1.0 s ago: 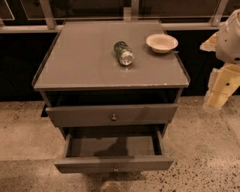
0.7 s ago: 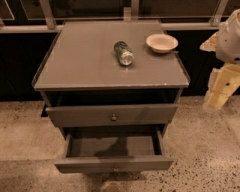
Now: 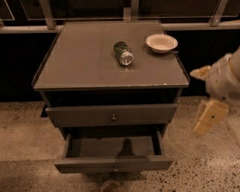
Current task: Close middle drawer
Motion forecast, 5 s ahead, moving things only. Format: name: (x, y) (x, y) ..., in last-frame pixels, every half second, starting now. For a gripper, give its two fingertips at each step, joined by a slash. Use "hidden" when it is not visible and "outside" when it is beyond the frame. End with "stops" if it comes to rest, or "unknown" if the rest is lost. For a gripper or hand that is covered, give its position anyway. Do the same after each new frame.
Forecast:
gray drawer with brass knob: (114, 151) (114, 151) (114, 151) (114, 151) (114, 151) (114, 151) (114, 151) (114, 151) (114, 151) (114, 147) (114, 145)
robot gripper: (190, 74)/(196, 136) (170, 106)/(170, 155) (149, 137)/(144, 175) (145, 147)/(143, 163) (144, 153)/(144, 156) (139, 166)/(139, 169) (135, 180)/(134, 182) (132, 185)/(132, 188) (133, 175)/(134, 177) (133, 168)/(134, 171) (134, 164)/(135, 167)

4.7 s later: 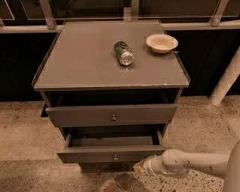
gray drawer with brass knob: (114, 145) (114, 145) (114, 144) (114, 142) (114, 141) (114, 139) stops
robot gripper: (134, 166)/(134, 169) (134, 164)/(135, 166) (135, 160)/(136, 163) (137, 155)/(137, 158) (140, 148)/(140, 150) (143, 143)/(144, 145) (145, 140)/(146, 142) (147, 140)/(147, 142) (147, 149)/(148, 151) (148, 158)/(148, 161) (147, 160)/(148, 162)

